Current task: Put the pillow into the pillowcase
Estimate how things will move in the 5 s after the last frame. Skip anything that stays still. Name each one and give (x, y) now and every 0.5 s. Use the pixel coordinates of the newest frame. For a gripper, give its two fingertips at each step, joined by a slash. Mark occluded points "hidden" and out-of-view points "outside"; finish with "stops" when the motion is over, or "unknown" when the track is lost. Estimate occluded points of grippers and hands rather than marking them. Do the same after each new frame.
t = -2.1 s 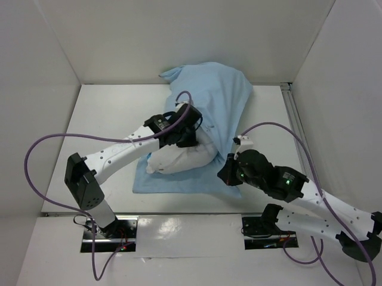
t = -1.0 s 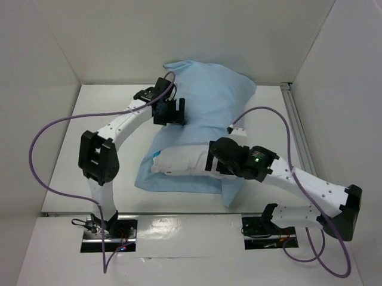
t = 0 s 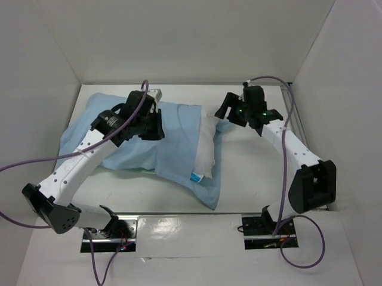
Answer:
white pillow: (149, 136) (149, 136) (149, 136) (142, 120) (139, 119) (138, 119) (141, 122) (145, 121) (146, 121) (140, 120) (141, 121)
light blue pillowcase: (145, 140) (145, 140) (145, 140) (140, 127) (138, 130) (134, 130) (134, 130) (140, 131) (144, 133) (140, 130) (141, 130)
robot's left gripper: (162, 136)/(165, 136) (195, 137)/(215, 146) (196, 144)/(198, 145) (178, 110)/(178, 110) (174, 119)/(174, 119) (168, 115)/(168, 115) (166, 121)/(166, 121) (160, 116)/(160, 116) (164, 115)/(164, 115) (160, 124)/(160, 124) (163, 130)/(163, 130)
robot's right gripper: (216, 115)/(229, 120) (230, 138)/(241, 147) (238, 147)/(249, 157) (219, 135)/(225, 138) (182, 133)/(190, 136) (169, 136)/(174, 138) (183, 132)/(183, 132) (196, 144)/(196, 144) (204, 143)/(204, 143) (210, 145)/(210, 145) (219, 128)/(219, 128)

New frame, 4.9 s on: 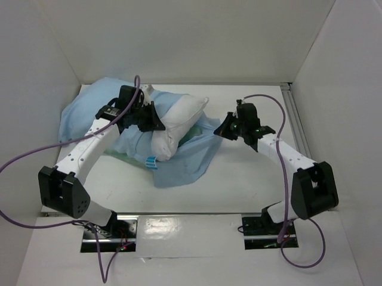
white pillow: (140, 121) (142, 123) (145, 125) (145, 125) (145, 125) (147, 128) (150, 129) (151, 129) (153, 129) (155, 129) (158, 129)
light blue pillowcase: (141, 130) (142, 131) (142, 131) (143, 132) (143, 132) (145, 133) (149, 133) (151, 133) (153, 133) (155, 132) (157, 131)
robot's left gripper: (163, 128)/(163, 128) (172, 138)/(172, 138) (180, 138)/(180, 138) (180, 137)/(180, 137) (174, 135)/(174, 135) (170, 142)/(170, 142) (185, 115)/(202, 121) (200, 113)/(217, 119) (203, 120)/(203, 120) (199, 137)/(199, 137) (203, 133)/(203, 133)
robot's right gripper: (215, 132)/(215, 132) (222, 140)/(222, 140) (213, 138)/(222, 141) (206, 138)/(216, 141) (217, 138)/(217, 138) (224, 122)/(224, 122) (218, 118)/(218, 118) (218, 116)/(218, 116) (225, 120)/(225, 120) (228, 118)/(228, 118) (227, 104)/(227, 104)

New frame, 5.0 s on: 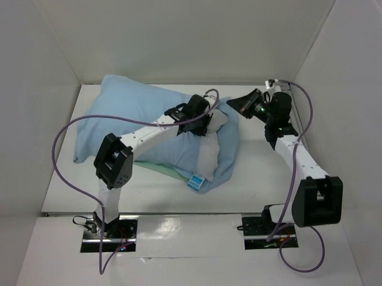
robot's left gripper: (204, 133)/(204, 133) (202, 139)/(202, 139) (201, 140)/(201, 140) (202, 139)/(202, 139) (201, 139)/(201, 139) (201, 140)/(201, 140) (201, 139)/(201, 139) (199, 140)/(199, 140) (203, 140)/(203, 140) stops
robot's right gripper: (228, 101)/(228, 101) (223, 96)/(223, 96) (220, 132)/(232, 137) (217, 134)/(226, 136) (218, 137)/(230, 139) (219, 140)/(229, 142) (214, 143)/(227, 144) (226, 141)/(226, 141) (228, 124)/(228, 124) (216, 126)/(216, 126) (217, 131)/(231, 134)

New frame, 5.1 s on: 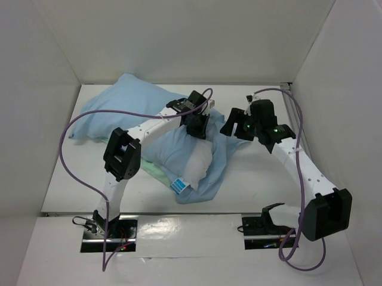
white pillow: (155, 130) (151, 130) (151, 129) (151, 125) (151, 121) (149, 118) (149, 116) (149, 116) (148, 115) stops
light blue pillowcase: (156, 133) (154, 133) (154, 133) (154, 131) (152, 127) (150, 123) (149, 121) stops
robot's left gripper: (203, 139)/(203, 139) (188, 133)/(202, 138) (165, 161)/(183, 171) (173, 174)/(177, 175) (187, 144)/(187, 144) (188, 143)/(188, 143) (188, 142)/(188, 142) (188, 141)/(188, 141) (189, 140)/(189, 140) (190, 133)/(190, 133) (191, 134)/(191, 134)
robot's right gripper: (221, 131)/(235, 134) (229, 134)/(243, 138) (204, 163)/(219, 167) (202, 174)/(205, 175) (211, 163)/(222, 166) (211, 132)/(219, 136) (207, 127)/(214, 132) (203, 129)/(210, 133) (203, 133)/(210, 137) (206, 142)/(206, 142) (197, 141)/(197, 141)

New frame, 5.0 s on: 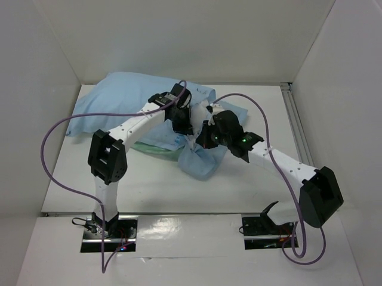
white pillow: (147, 113) (147, 111) (156, 110) (155, 111) (154, 113) (152, 114) stops
light blue pillowcase: (152, 119) (151, 117) (160, 113) (160, 116) (159, 119) (156, 120) (152, 120) (152, 120) (153, 121) (155, 122) (156, 123)
robot's left gripper: (191, 134)/(191, 134) (190, 141)/(190, 141) (205, 135)/(205, 135) (199, 140)/(214, 137) (195, 143)/(196, 143) (184, 146)/(184, 146) (163, 131)/(180, 135) (163, 124)/(177, 127) (159, 120)/(173, 121) (170, 131)/(170, 131) (173, 118)/(173, 118)
robot's right gripper: (195, 141)/(195, 141) (179, 149)/(179, 149) (183, 142)/(183, 142) (192, 152)/(192, 152) (195, 149)/(195, 149) (194, 150)/(194, 150) (196, 150)/(196, 150) (197, 149)/(197, 149) (195, 144)/(195, 144) (180, 130)/(183, 128) (216, 127)/(232, 130)

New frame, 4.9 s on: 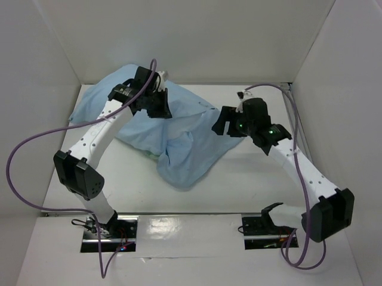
white pillow: (149, 114) (158, 119) (159, 120) (160, 120) (160, 120) (160, 120) (163, 119) stops
light blue pillowcase: (155, 122) (160, 125) (161, 125) (163, 126) (163, 127) (163, 126) (166, 123) stops
robot's left gripper: (172, 117)/(172, 117) (196, 126)/(196, 126) (194, 131)/(194, 131) (194, 131)/(194, 131) (195, 131)/(195, 131) (195, 131)/(195, 131) (211, 118)/(211, 118) (160, 111)/(176, 108) (91, 162)/(105, 145) (85, 161)/(89, 142) (97, 145)/(98, 138)
robot's right gripper: (213, 128)/(228, 130) (220, 139)/(233, 144) (215, 120)/(220, 122) (228, 116)/(228, 116) (230, 136)/(230, 136) (221, 124)/(221, 124) (211, 108)/(211, 108) (232, 95)/(248, 101) (214, 157)/(234, 157) (213, 160)/(234, 159) (218, 167)/(238, 169)

